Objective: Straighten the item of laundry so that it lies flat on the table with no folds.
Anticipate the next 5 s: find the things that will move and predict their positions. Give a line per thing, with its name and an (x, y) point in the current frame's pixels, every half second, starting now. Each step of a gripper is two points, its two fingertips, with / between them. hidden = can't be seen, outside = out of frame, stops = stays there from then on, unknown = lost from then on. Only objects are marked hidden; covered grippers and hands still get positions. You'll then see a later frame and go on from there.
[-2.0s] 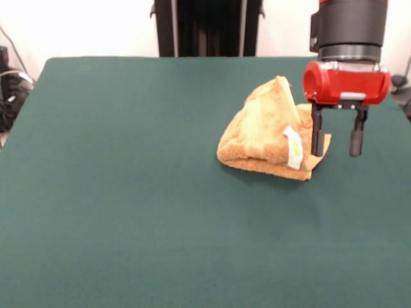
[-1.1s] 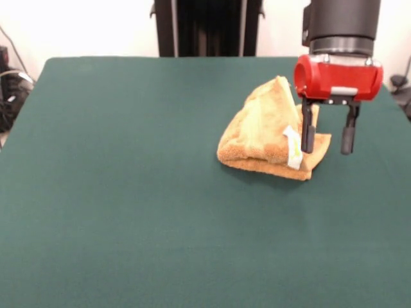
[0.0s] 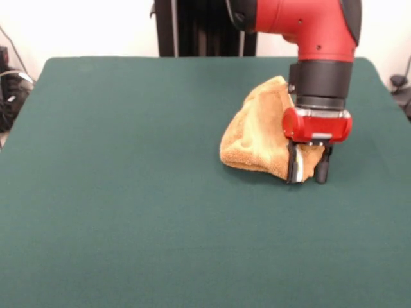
gripper: (320, 181)/(297, 180) (319, 182)/(298, 181) (316, 181)/(294, 181) (316, 181)/(295, 180) (316, 181)/(295, 180) (315, 181)/(294, 180) (314, 181)/(293, 181) (309, 181)/(287, 180) (308, 181)/(286, 181) (306, 181)/(283, 181) (309, 180)/(287, 180)

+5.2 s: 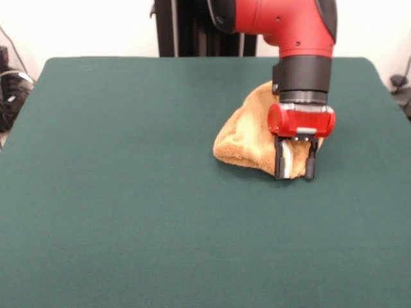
orange towel: (268, 134) (266, 133) (266, 133) (265, 128) (262, 118) (260, 111) stops
gripper: (308, 179)/(286, 179) (305, 178)/(283, 177) (305, 178)/(283, 177) (303, 176)/(281, 176) (298, 160)/(276, 159) (293, 156)/(272, 155) (294, 157)/(272, 156) (292, 158)/(275, 158) (286, 158)/(286, 158) (286, 157)/(286, 157) (281, 137)/(281, 137)

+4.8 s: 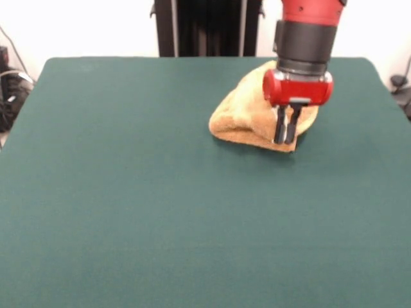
orange towel: (263, 110) (263, 111) (259, 108) (251, 105) (243, 110) (232, 122) (228, 131) (223, 137) (208, 141) (198, 142) (199, 142)
gripper: (284, 143)/(284, 143) (267, 107)/(267, 107) (243, 81)/(243, 81) (225, 68)/(225, 68) (187, 72)/(187, 72) (165, 109)/(165, 109) (155, 147)/(155, 147) (148, 167)/(148, 167) (114, 161)/(114, 161) (100, 149)/(100, 149) (109, 146)/(109, 146)

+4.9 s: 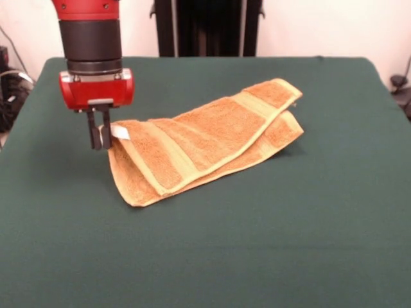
orange towel: (198, 142) (201, 143) (206, 144) (210, 148) (215, 150) (217, 152) (219, 158) (220, 167) (219, 177) (218, 182) (218, 182)
gripper: (105, 146)/(105, 146) (119, 148)/(119, 148) (138, 153)/(138, 153) (145, 156)/(145, 156) (150, 160)/(150, 160) (156, 164)/(156, 164) (172, 163)/(172, 163) (180, 173)/(180, 173) (189, 191)/(189, 191) (196, 197)/(196, 197) (191, 202)/(191, 202)

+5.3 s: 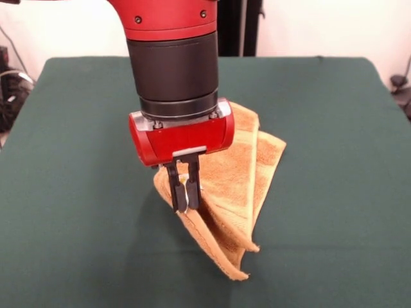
orange towel: (218, 183) (218, 184) (217, 184) (215, 186) (215, 186) (216, 188) (216, 188) (216, 189) (205, 209) stops
gripper: (189, 207)/(189, 207) (186, 217)/(186, 217) (176, 218)/(176, 218) (169, 225)/(169, 225) (173, 224)/(173, 224) (174, 223)/(174, 223) (178, 223)/(178, 223) (182, 224)/(182, 224) (199, 221)/(179, 226) (208, 221)/(174, 229) (225, 216)/(192, 224)

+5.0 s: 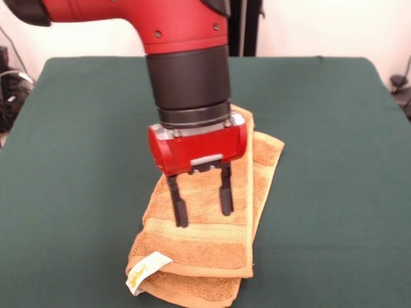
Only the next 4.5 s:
gripper: (221, 216)/(187, 225) (296, 231)/(268, 241) (360, 257)/(335, 265) (357, 258)/(332, 264) (341, 255)/(316, 260) (276, 254)/(248, 256) (245, 255)/(217, 256) (251, 267)/(222, 267) (250, 268)/(222, 268) (250, 272)/(221, 272)

